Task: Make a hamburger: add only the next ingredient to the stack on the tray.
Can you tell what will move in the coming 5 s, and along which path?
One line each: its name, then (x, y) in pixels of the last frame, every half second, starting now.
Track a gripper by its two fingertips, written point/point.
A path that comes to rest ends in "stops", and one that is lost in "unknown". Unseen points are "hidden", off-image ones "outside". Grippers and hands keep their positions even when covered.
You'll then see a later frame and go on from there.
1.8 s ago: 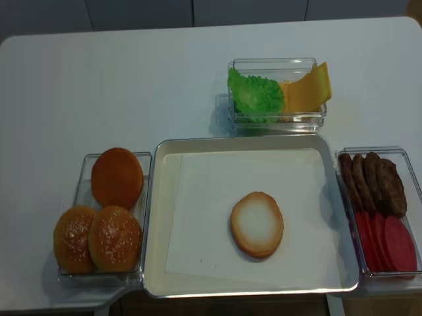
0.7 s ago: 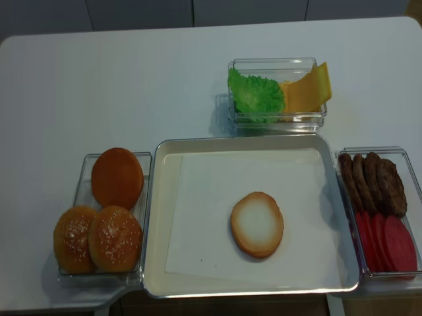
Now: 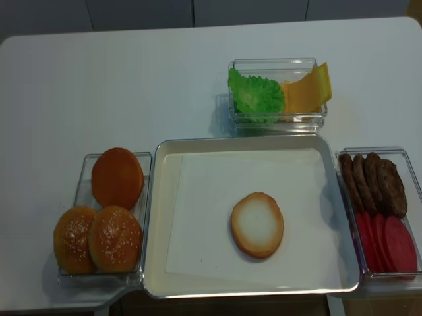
black robot gripper: outside outside outside outside (378, 109)/(392, 123) (313, 85)/(327, 95) (247, 61)/(263, 66) (234, 66)/(250, 69) (232, 75)/(247, 78) (229, 85)/(245, 87) (231, 83)/(239, 85)

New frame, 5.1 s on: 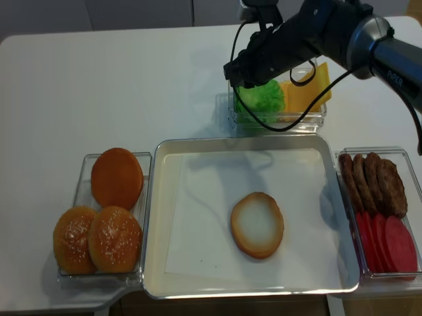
green lettuce leaf: (247, 95) (249, 90) (253, 82) (276, 127) (288, 178) (279, 191) (272, 202) (267, 209) (259, 219) stops
black robot gripper: (231, 82)/(237, 85) (233, 66)/(239, 69) (247, 49)/(252, 53) (274, 96)/(279, 101) (282, 160)/(286, 165) (272, 171)/(276, 176) (263, 180)/(267, 185) (257, 187)/(265, 192) (258, 190)/(281, 197) (295, 173)/(314, 182) (329, 164)/(351, 175)

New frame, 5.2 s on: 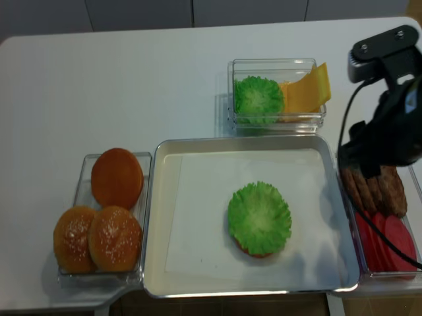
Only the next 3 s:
black robot gripper: (343, 162)/(367, 174) (389, 211)/(407, 237) outside outside outside outside outside

